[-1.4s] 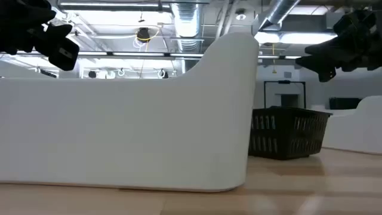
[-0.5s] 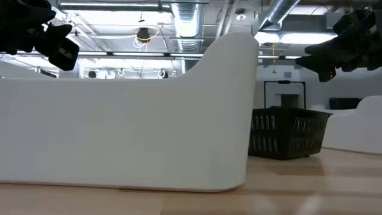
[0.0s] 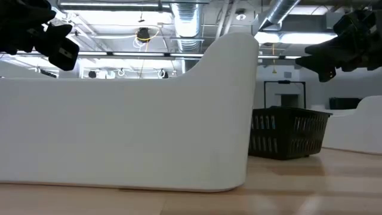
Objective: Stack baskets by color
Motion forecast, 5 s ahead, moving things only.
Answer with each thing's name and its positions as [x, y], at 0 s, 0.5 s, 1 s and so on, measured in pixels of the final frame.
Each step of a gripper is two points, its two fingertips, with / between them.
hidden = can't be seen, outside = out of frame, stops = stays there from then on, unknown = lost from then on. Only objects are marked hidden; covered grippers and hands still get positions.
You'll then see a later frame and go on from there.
robot's left gripper: [68, 30]/[54, 19] [68, 30]/[54, 19] [68, 30]/[54, 19] [68, 30]/[54, 19] [75, 34]/[63, 24] [86, 37]/[78, 28] [87, 33]/[79, 24] [95, 41]/[90, 33] [95, 15]/[89, 3] outside [104, 4]/outside
robot's right gripper: [304, 55]/[294, 66] [304, 55]/[294, 66] [304, 55]/[294, 66] [304, 55]/[294, 66] [304, 55]/[294, 66] [304, 53]/[294, 64] [302, 50]/[294, 66] [297, 53]/[292, 68] [305, 4]/[296, 25] outside [300, 38]/[305, 50]

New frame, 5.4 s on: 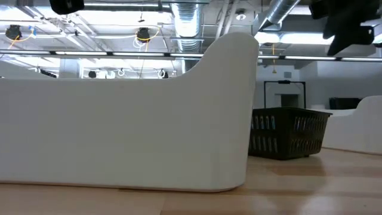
white plastic basket: [355, 127] [355, 127] [355, 127] [355, 127] [351, 120] [346, 109] [341, 98] [269, 42] [203, 31] [152, 57] [123, 78]
robot's left gripper: outside [88, 7]/outside [93, 16]/outside [95, 25]/[94, 7] [96, 30]/[96, 13] [95, 30]/[95, 13] [94, 31]/[93, 14] [95, 1]/outside outside outside outside
robot's right gripper: [325, 38]/[331, 55] [367, 14]/[368, 41] [315, 42]/[323, 56] [325, 80]/[336, 87] [323, 120]/[334, 118] [318, 134]/[320, 133] [322, 112]/[322, 112] [247, 20]/[247, 20] [167, 20]/[167, 20] [122, 68]/[122, 68] [126, 99]/[126, 99]

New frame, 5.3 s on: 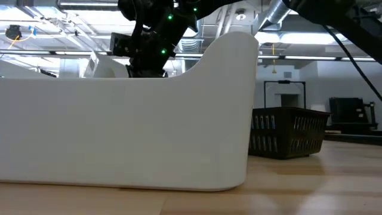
white plastic basket: [125, 85] [128, 95] [128, 102] hidden hidden hidden hidden hidden hidden hidden hidden
robot's right gripper: [127, 102]/[127, 102] [133, 107]/[132, 106] [135, 108]/[132, 105] [139, 107]/[134, 100] [164, 64]/[163, 60] outside outside [176, 26]/[172, 52] [163, 62]/[166, 90] [125, 95]/[141, 126] [137, 120]/[138, 124]

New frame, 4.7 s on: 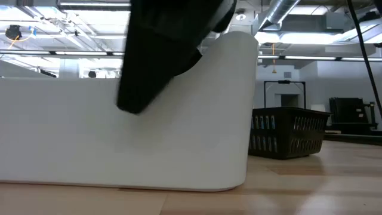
white plastic basket: [122, 124] [110, 124] [145, 51] [158, 35] [153, 61] [141, 76] [132, 72] [131, 71] [134, 74] [133, 72] [133, 94]
robot's right gripper: [134, 107]/[142, 128] [137, 122]/[138, 123] [167, 19]/[167, 19] [182, 20]/[182, 20] [168, 70]/[168, 70] [162, 83]/[162, 83] [155, 80]/[155, 80] [153, 78]/[153, 78] [155, 81]/[155, 81] [154, 80]/[154, 80] [153, 96]/[153, 96]

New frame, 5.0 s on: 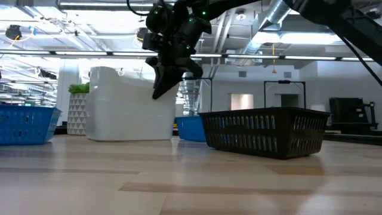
white plastic basket: [133, 96] [133, 100] [133, 105] [133, 107] stops
blue slotted basket: [24, 125] [24, 125] [24, 125] [24, 125] [24, 125] [24, 125] [24, 125] [24, 125] [19, 123] [24, 118] [31, 114]
robot's right gripper: [154, 97]/[154, 97] [160, 99]/[159, 99] [153, 95]/[150, 94] [162, 70]/[158, 71] [129, 33]/[127, 38] [39, 36]/[45, 38] [10, 76]/[20, 71] [22, 80]/[31, 77] [21, 112]/[30, 106] [24, 111]/[29, 107] [74, 112]/[75, 111]

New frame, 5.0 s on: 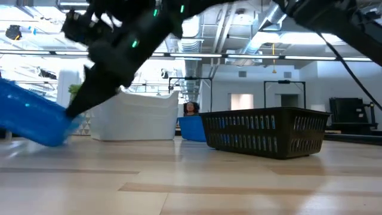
blue slotted basket: [31, 113] [37, 118] [42, 123] [44, 125] [60, 81] [156, 20] [215, 50] [217, 88] [214, 105] [210, 122] [209, 124]
robot's right gripper: [68, 114]/[69, 114] [71, 82]/[73, 82] [10, 59]/[29, 64] [38, 117]/[48, 113] [62, 82]/[63, 82] outside [234, 42]/[234, 42] [225, 99]/[225, 99] [229, 104]/[229, 104] [228, 115]/[227, 114] [229, 99]/[225, 97]

